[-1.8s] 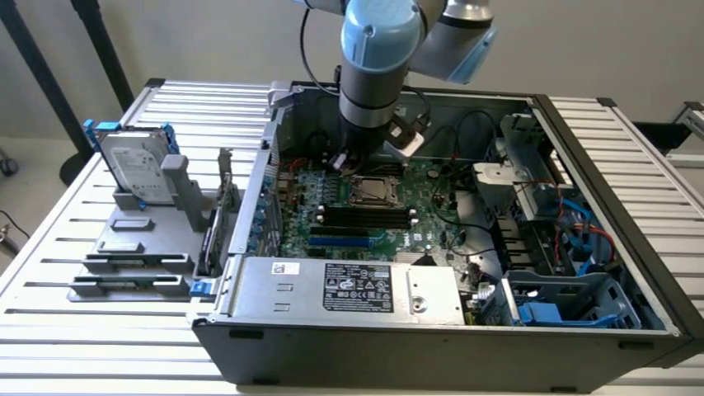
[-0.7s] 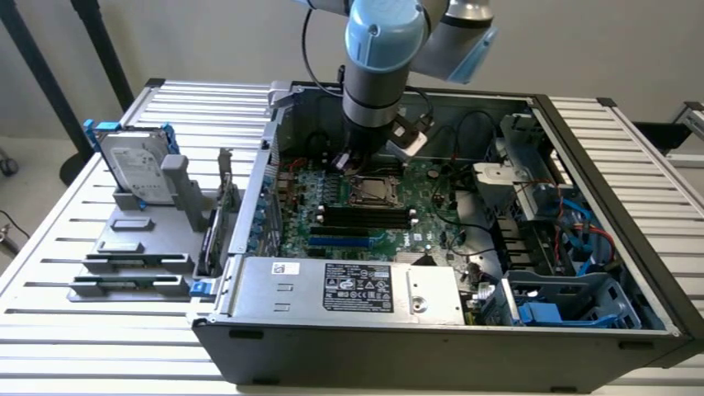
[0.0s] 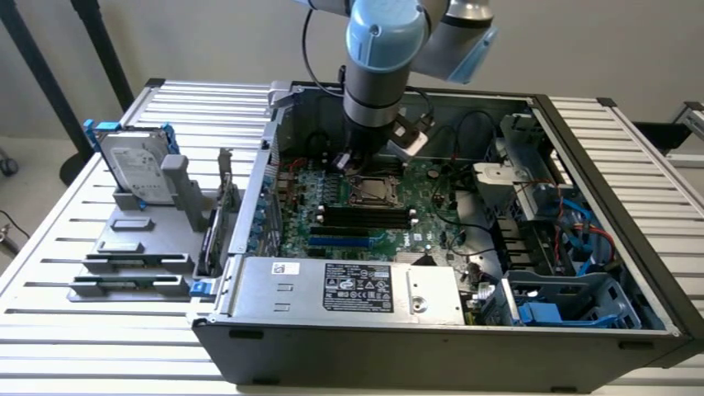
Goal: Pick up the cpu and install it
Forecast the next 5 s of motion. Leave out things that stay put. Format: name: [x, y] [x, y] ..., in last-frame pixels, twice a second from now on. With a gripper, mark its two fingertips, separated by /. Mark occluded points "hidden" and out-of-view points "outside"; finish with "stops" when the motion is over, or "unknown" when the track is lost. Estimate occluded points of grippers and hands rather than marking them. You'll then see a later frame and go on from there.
metal CPU socket lever: [353, 172] [354, 172] [355, 172] [357, 171] [358, 171] [361, 171] [363, 171] [365, 171] stops
gripper: [359, 171]/[360, 170] [361, 171]/[361, 171] [362, 172]/[363, 172] [364, 172]/[364, 172] [366, 173]/[366, 172] [370, 173]/[370, 173] [374, 173]/[374, 173] [378, 173]/[378, 173] stops

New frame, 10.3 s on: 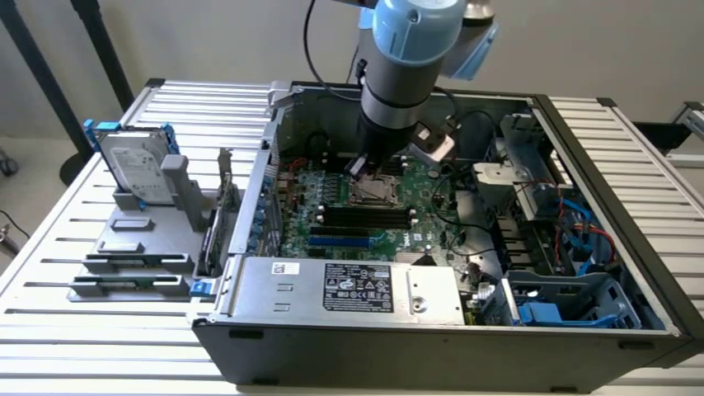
metal CPU socket lever: [363, 175] [361, 176] [359, 177] [357, 179] [355, 180] [353, 183] [352, 184] [350, 185] stops
gripper: [372, 176]/[372, 175] [367, 178]/[367, 178] [362, 180]/[362, 180] [361, 180]/[362, 180] [360, 184]/[360, 184] [356, 186]/[356, 186] [354, 188]/[354, 188] [353, 190]/[353, 190] [350, 191]/[350, 191] [348, 194]/[348, 194] [346, 196]/[346, 196]

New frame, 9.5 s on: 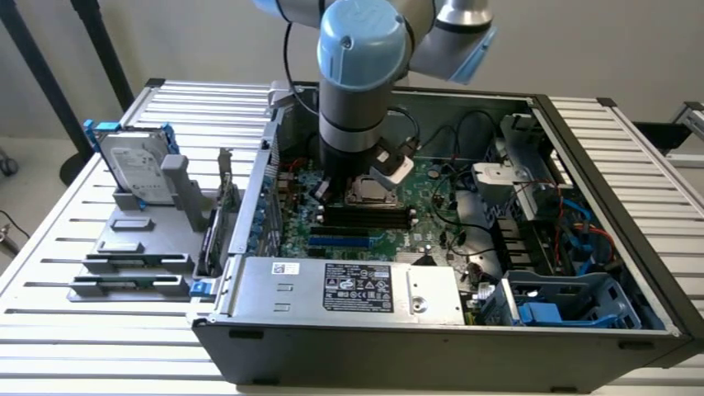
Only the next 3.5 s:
gripper: [342, 198]/[342, 198] [342, 189]/[342, 189] [342, 181]/[342, 181] [340, 176]/[341, 176] [339, 175]/[339, 174] stops

